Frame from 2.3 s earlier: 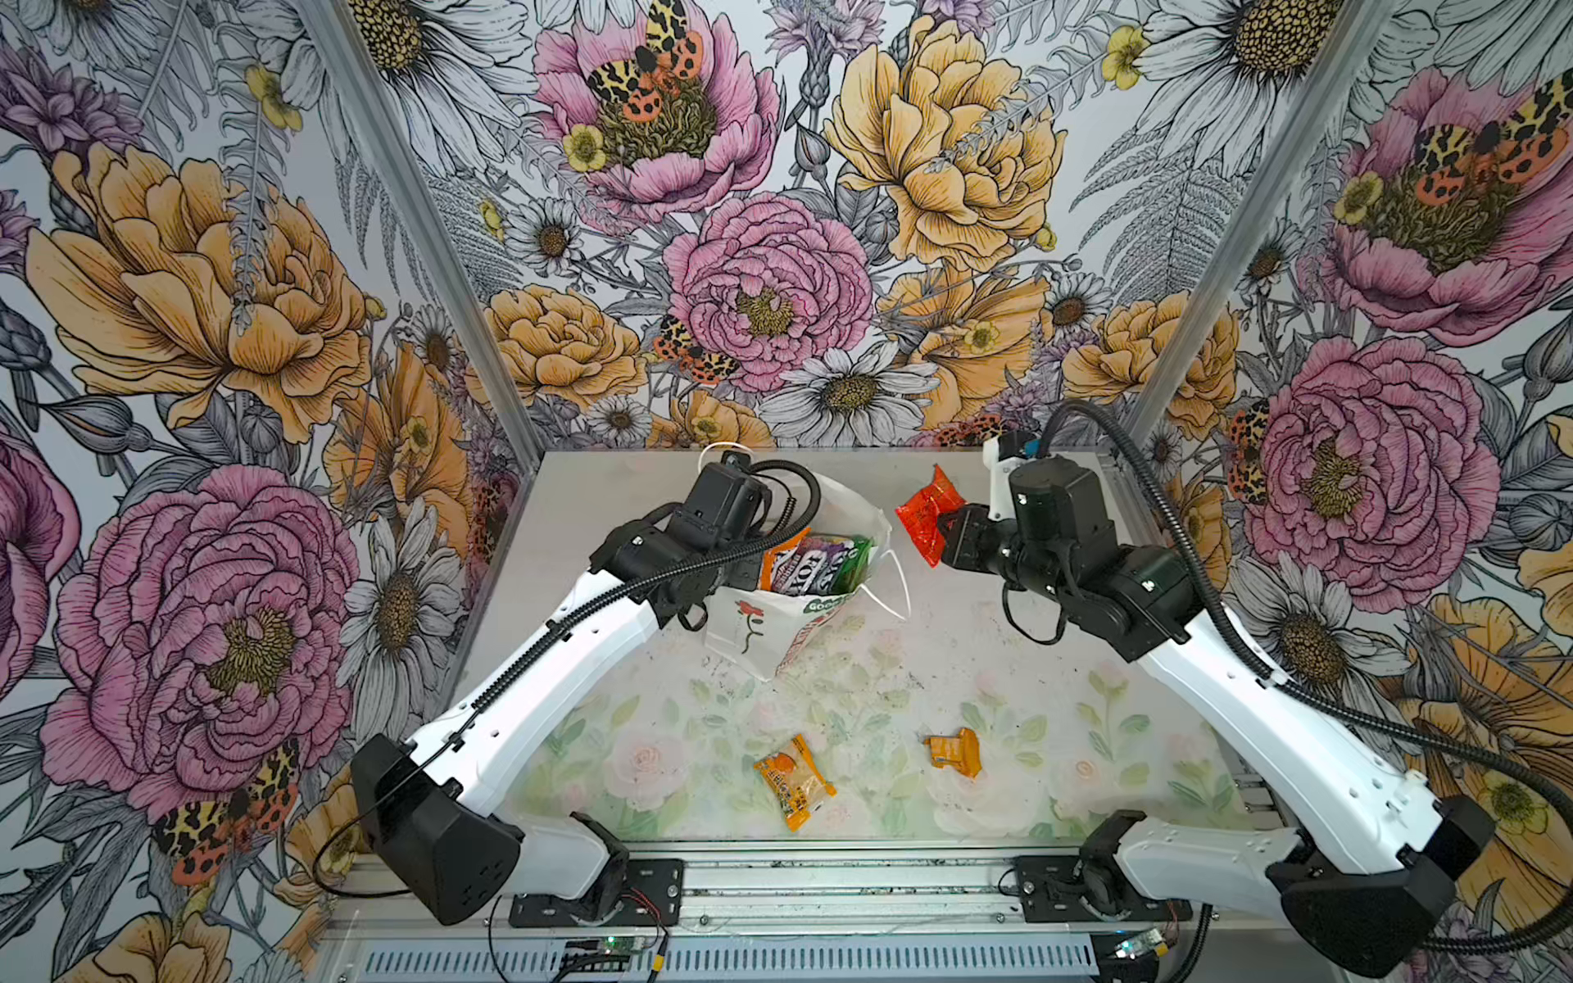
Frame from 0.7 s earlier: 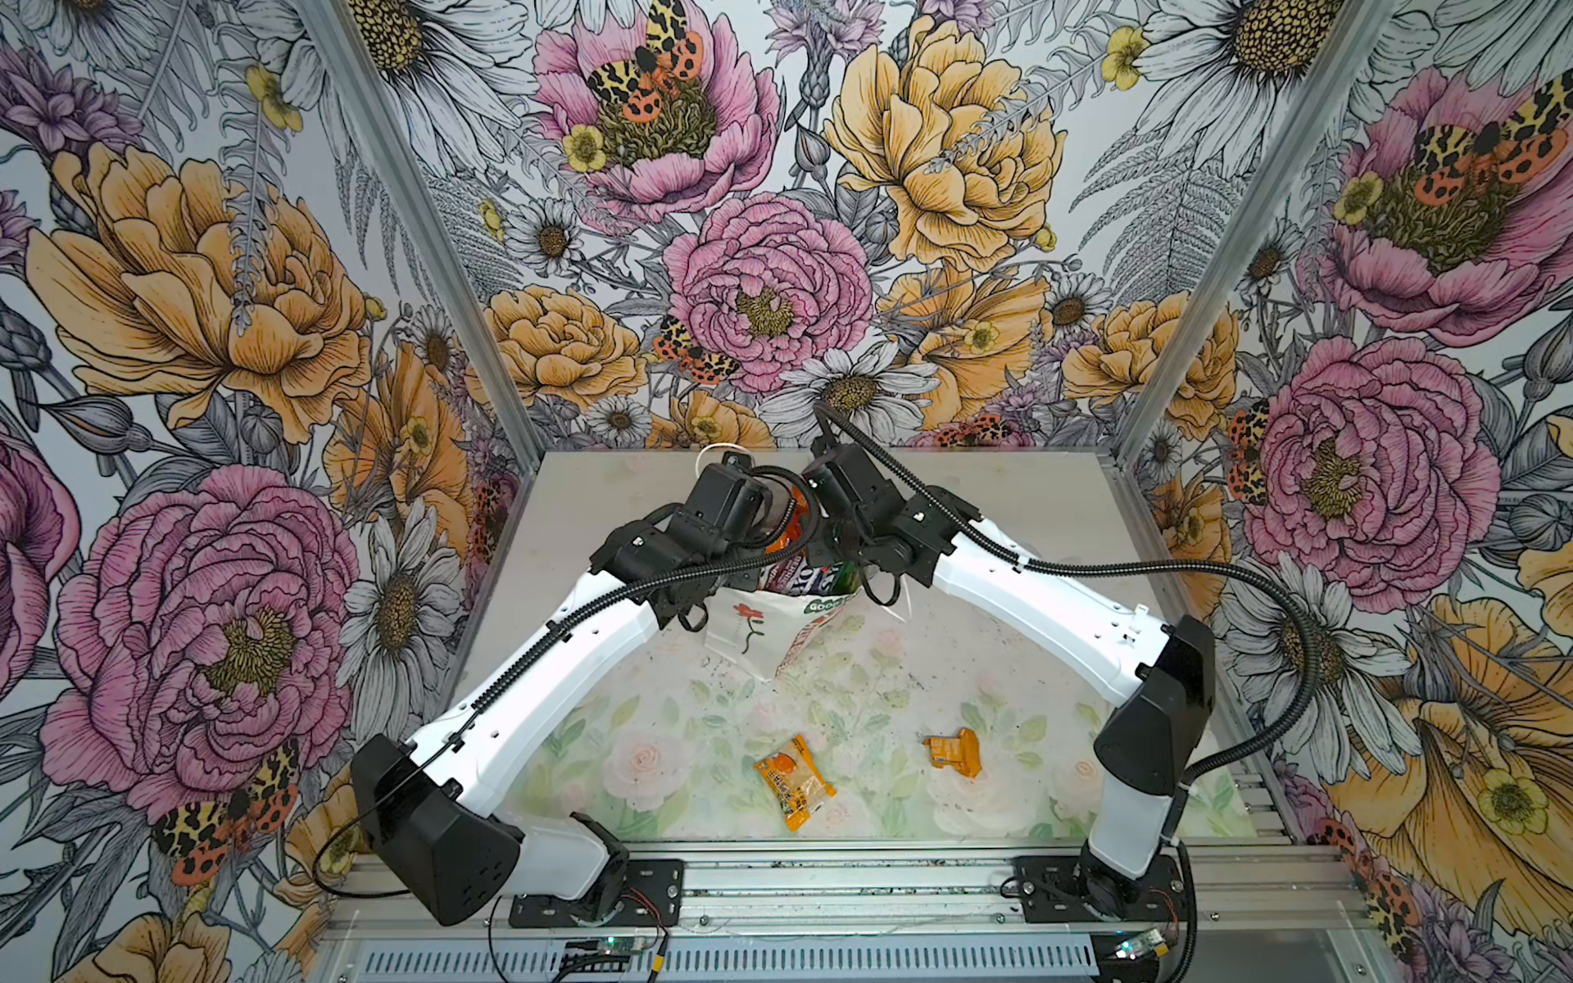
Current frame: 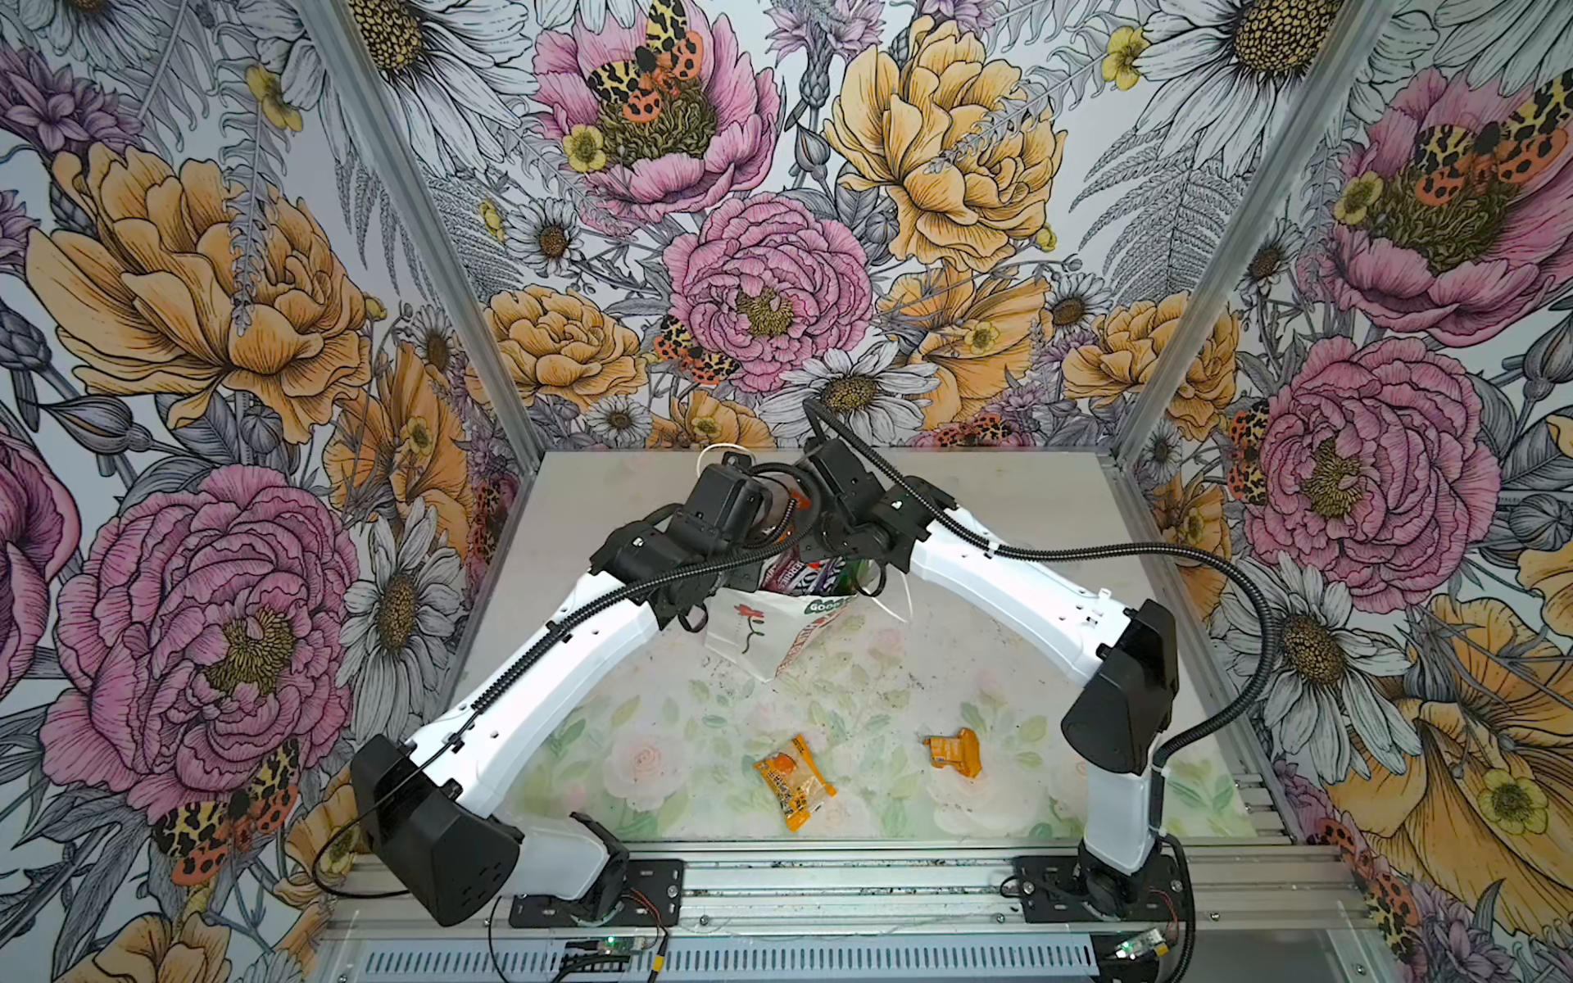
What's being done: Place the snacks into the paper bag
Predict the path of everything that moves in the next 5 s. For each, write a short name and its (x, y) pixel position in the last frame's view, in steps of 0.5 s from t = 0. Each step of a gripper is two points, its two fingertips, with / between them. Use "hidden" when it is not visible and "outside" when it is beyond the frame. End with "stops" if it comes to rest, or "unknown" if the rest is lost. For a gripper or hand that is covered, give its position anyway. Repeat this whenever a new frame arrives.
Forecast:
yellow-orange printed snack packet: (794, 781) (794, 781) (794, 781) (794, 781) (794, 781) (794, 781) (793, 781) (792, 778) (820, 773) (845, 768) (845, 763)
robot's right gripper: (811, 530)/(814, 529) (803, 528)/(825, 525) (833, 535)/(867, 527) (948, 608)/(984, 599) (928, 697)/(961, 680) (848, 775)/(887, 741) (806, 802)/(847, 762) (789, 776)/(830, 743) (815, 760)/(855, 739) (840, 743)/(875, 730) (858, 751)/(879, 746)

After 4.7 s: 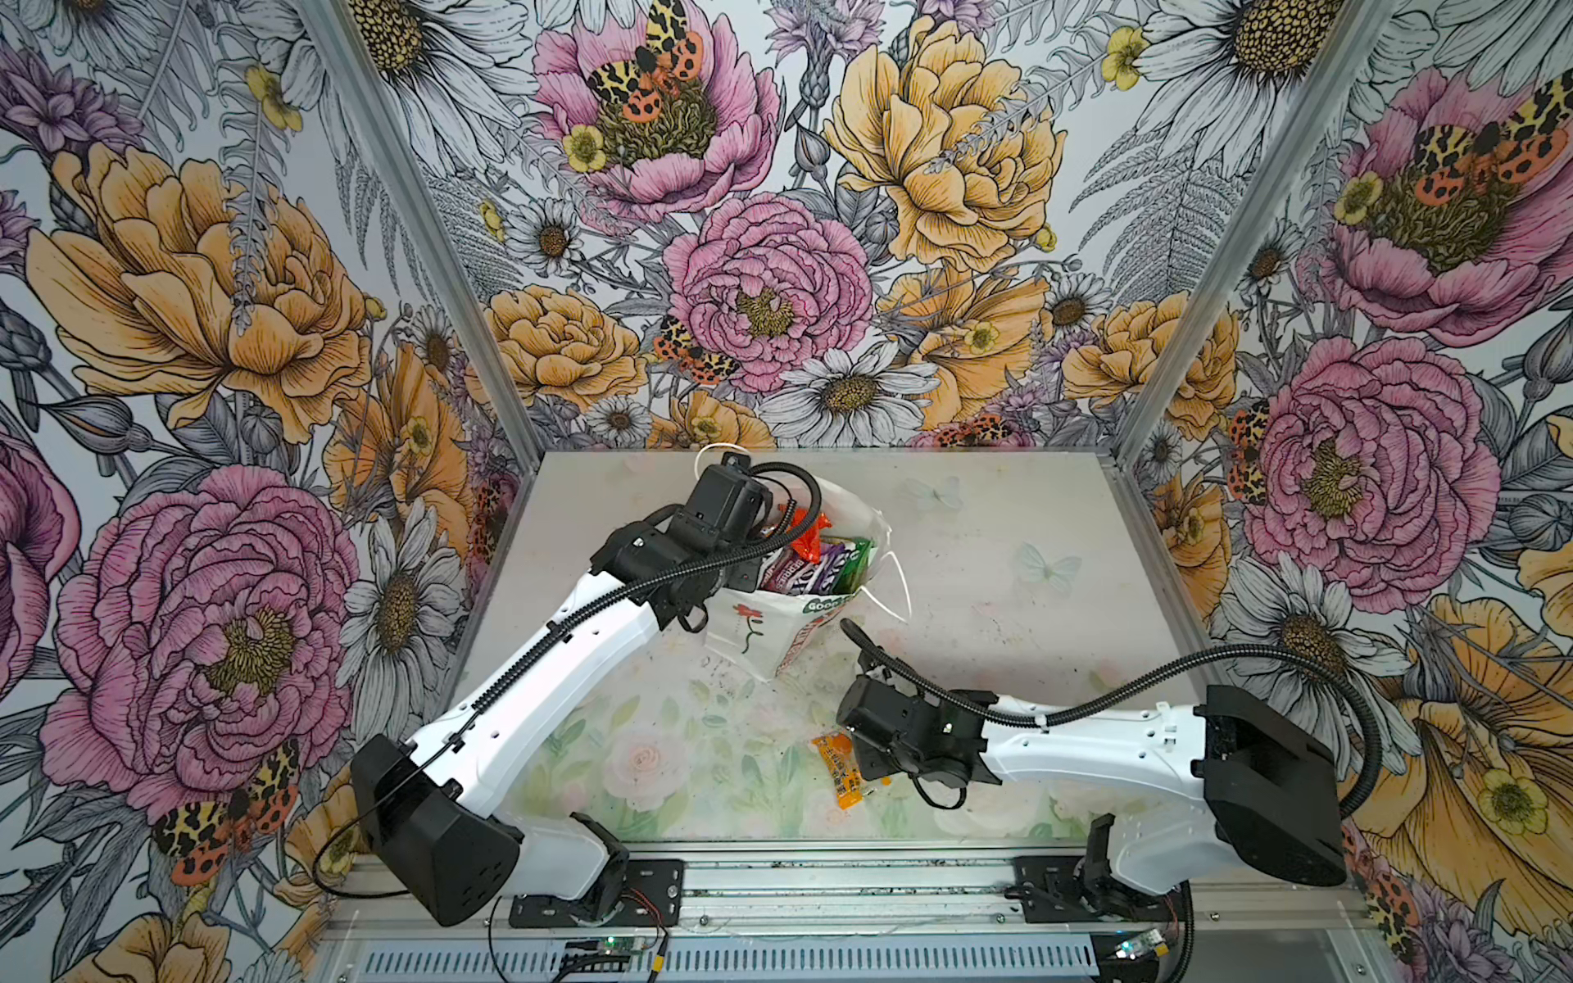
yellow-orange printed snack packet: (845, 767) (845, 759) (845, 759) (849, 736) (861, 711) (877, 666) (878, 591) (858, 528) (830, 529) (811, 536) (790, 539)
robot's right gripper: (855, 744)/(884, 736) (855, 752)/(864, 750) (854, 746)/(856, 746) (858, 722)/(860, 722) (874, 696)/(876, 696) (895, 655)/(897, 655) (902, 579)/(904, 578) (882, 493)/(884, 493) (830, 519)/(832, 519) (830, 515)/(831, 515) (804, 527)/(806, 527)

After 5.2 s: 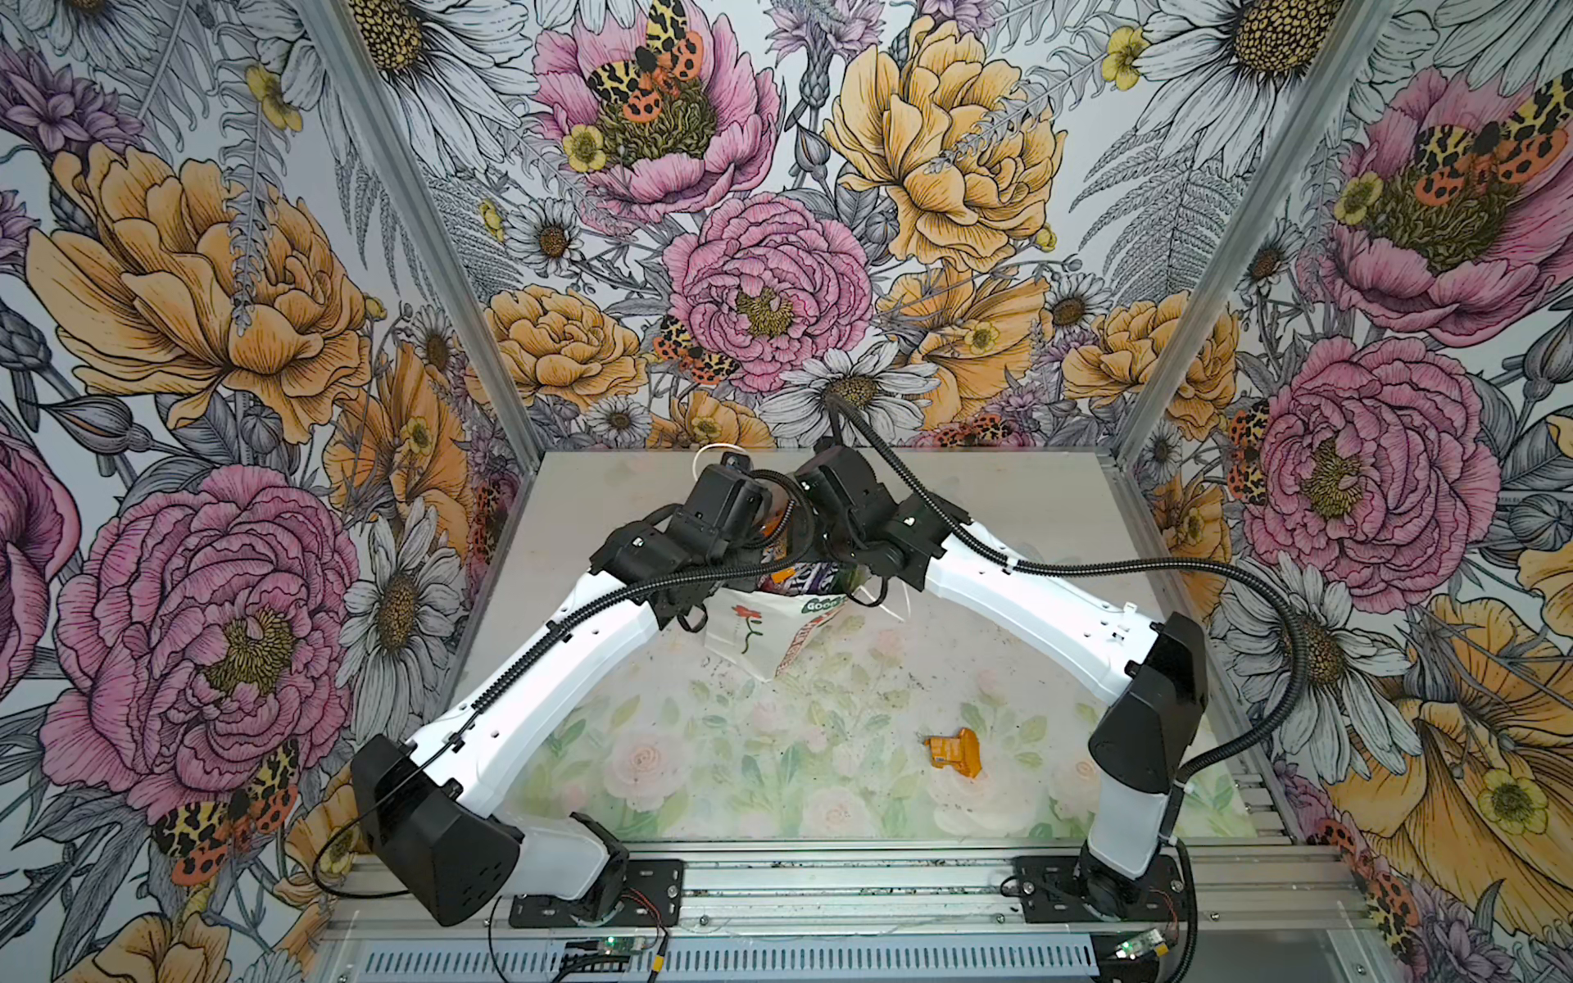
robot's right gripper: (799, 531)/(800, 531) (790, 536)/(796, 536) (785, 521)/(815, 518) (842, 526)/(876, 522) (965, 573)/(1009, 579) (972, 654)/(1016, 664) (956, 715)/(1004, 724) (924, 742)/(972, 745) (923, 755)/(967, 756) (940, 750)/(955, 751) (944, 749)/(955, 750)

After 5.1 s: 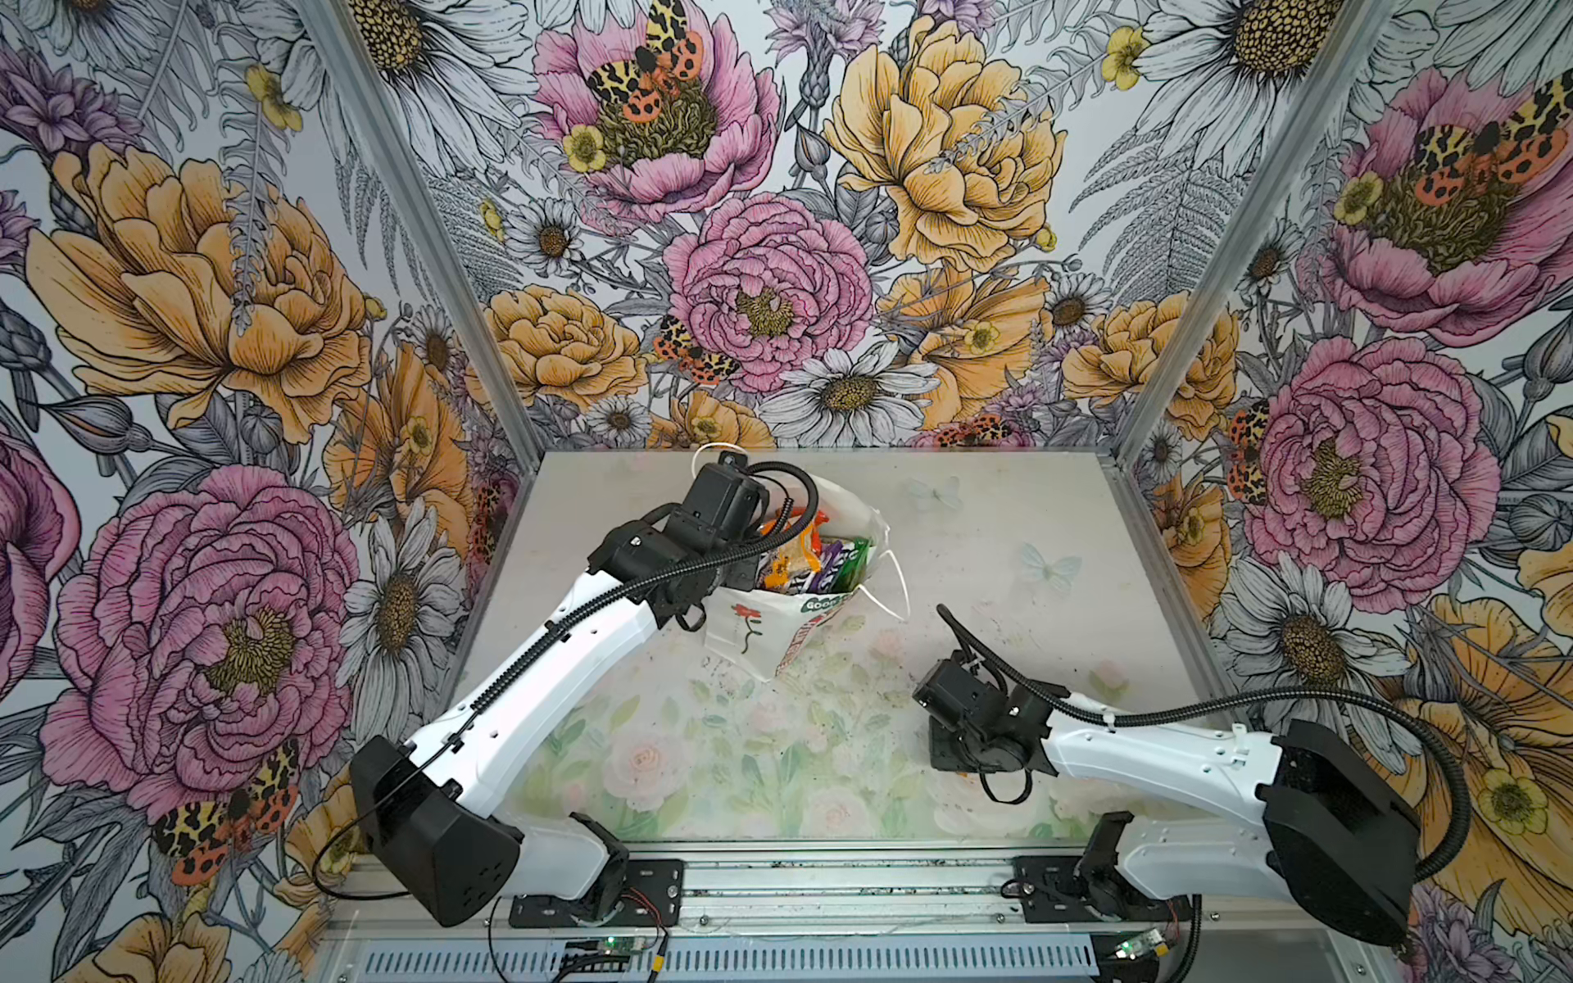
small orange snack: hidden (981, 745) hidden (948, 531) (885, 509) hidden hidden hidden hidden hidden hidden
robot's right gripper: (943, 748)/(954, 748) (960, 737)/(971, 740) (981, 635)/(992, 639) (935, 523)/(947, 524) (849, 516)/(861, 515) (820, 520)/(831, 518) (814, 527)/(826, 524) (781, 538)/(802, 533) (762, 541)/(799, 532) (849, 513)/(889, 513) (887, 529)/(931, 541)

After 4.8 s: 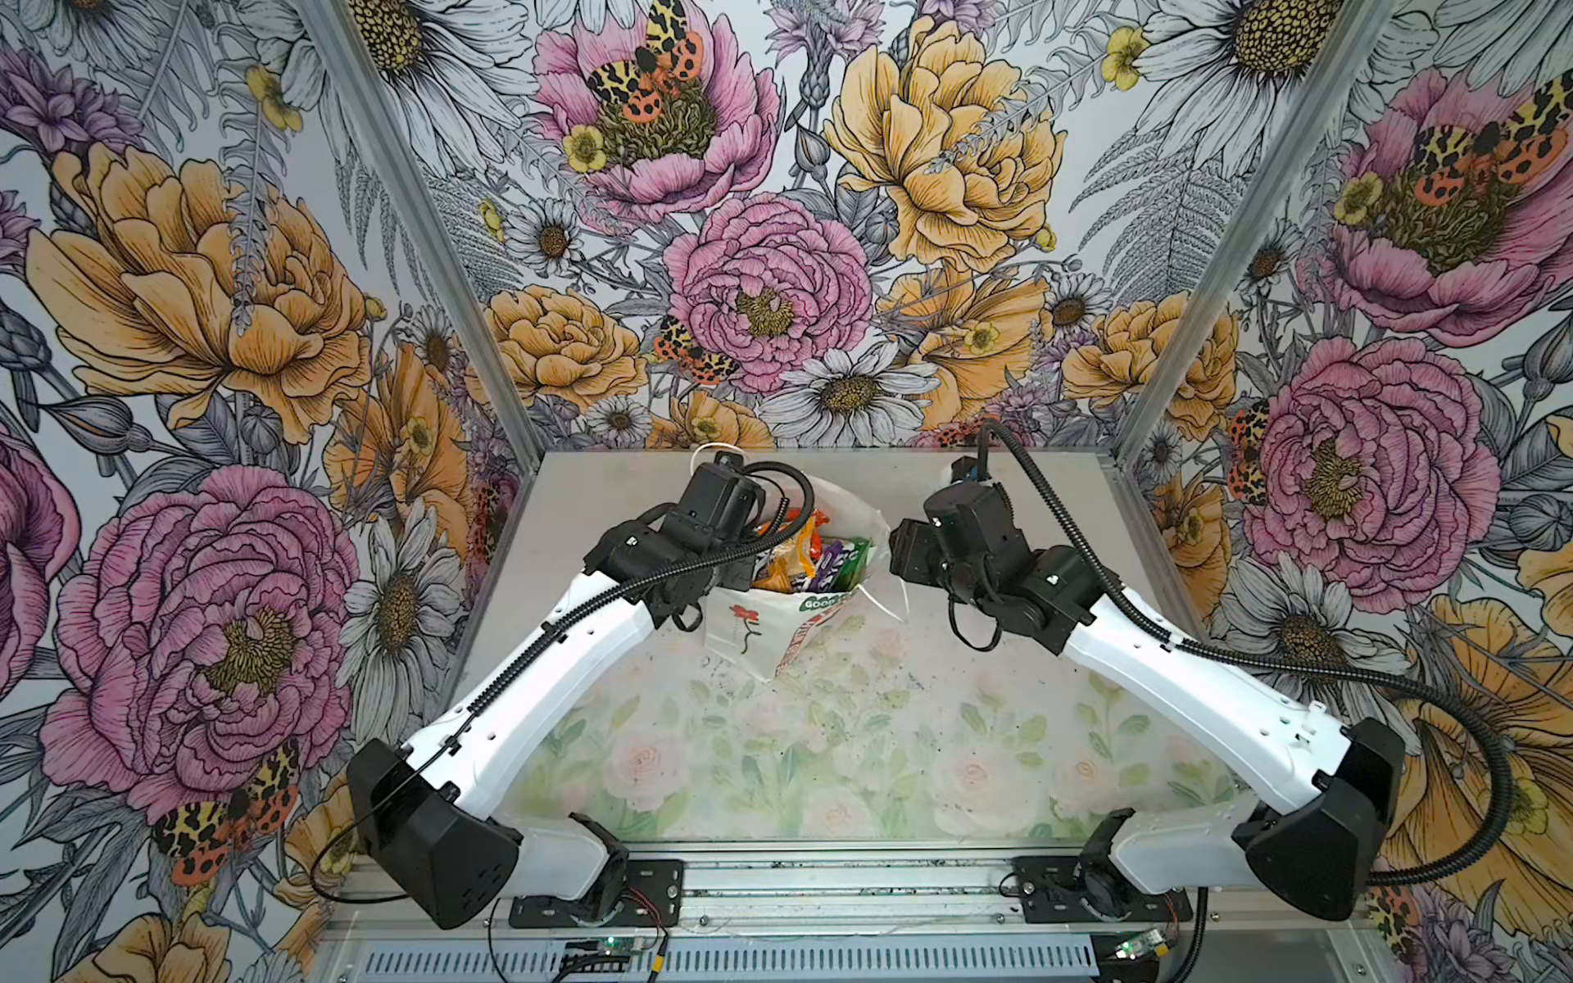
white paper bag with flower print: (796, 575) (796, 575) (796, 575) (795, 575) (790, 569) (791, 550) (816, 573) (831, 615) stops
red snack packet: (799, 533) (799, 533) (799, 533) (797, 533) (788, 526) (777, 496) hidden hidden (818, 575) stops
yellow-orange printed snack packet: (789, 560) (789, 560) (789, 560) (789, 560) (786, 554) (792, 533) (818, 556) (829, 592) (815, 602) (803, 600) (801, 600)
robot's left gripper: (724, 545)/(726, 546) (724, 545)/(726, 546) (724, 546)/(726, 546) (725, 546)/(727, 546) (729, 549)/(731, 549) (743, 532)/(746, 532) (779, 568)/(781, 568) (787, 588)/(789, 588) (775, 572)/(821, 572) (743, 545)/(817, 539) (685, 527)/(760, 512)
robot's right gripper: (892, 536)/(935, 545) (866, 544)/(909, 553) (861, 549)/(885, 551) (858, 548)/(871, 549) (850, 541)/(851, 541) (857, 488)/(859, 488) (866, 527)/(868, 527) (884, 548)/(885, 548) (860, 539)/(898, 538) (862, 527)/(917, 527) (871, 513)/(926, 512)

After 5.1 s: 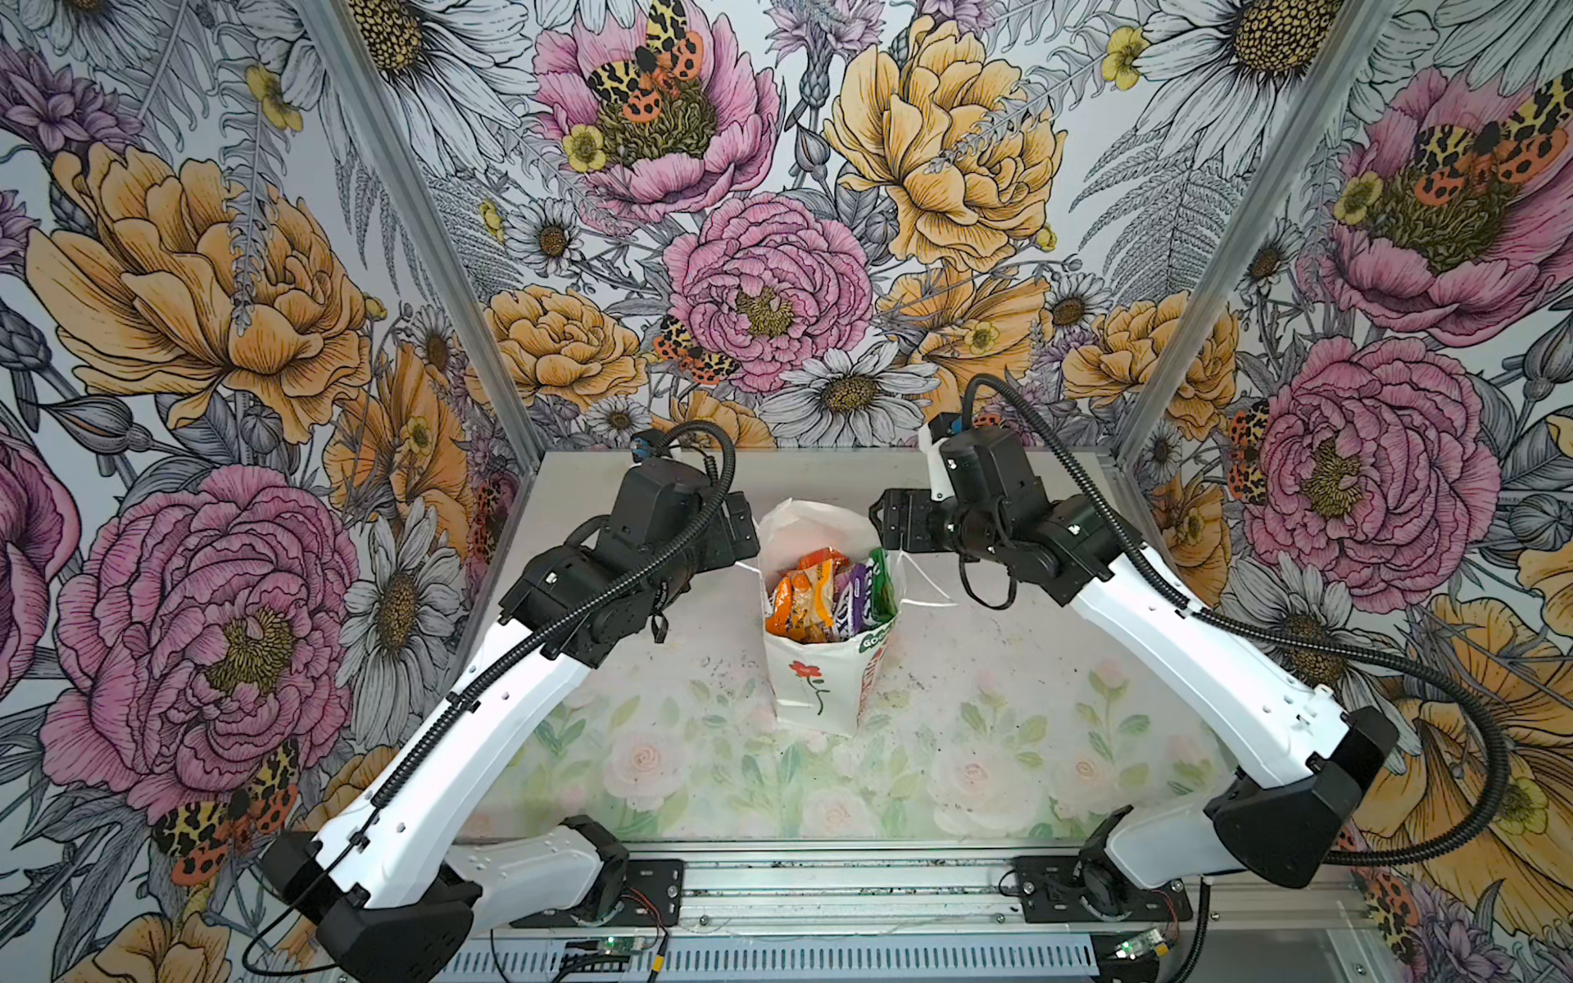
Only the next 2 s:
robot's left gripper: (674, 527)/(748, 510) (579, 530)/(651, 498) (561, 589)/(624, 556) (585, 585)/(648, 574) (588, 572)/(650, 564)
robot's right gripper: (874, 510)/(930, 510) (1006, 482)/(1067, 496) (1075, 566)/(1138, 590) (1035, 590)/(1095, 600) (1015, 574)/(1076, 575)

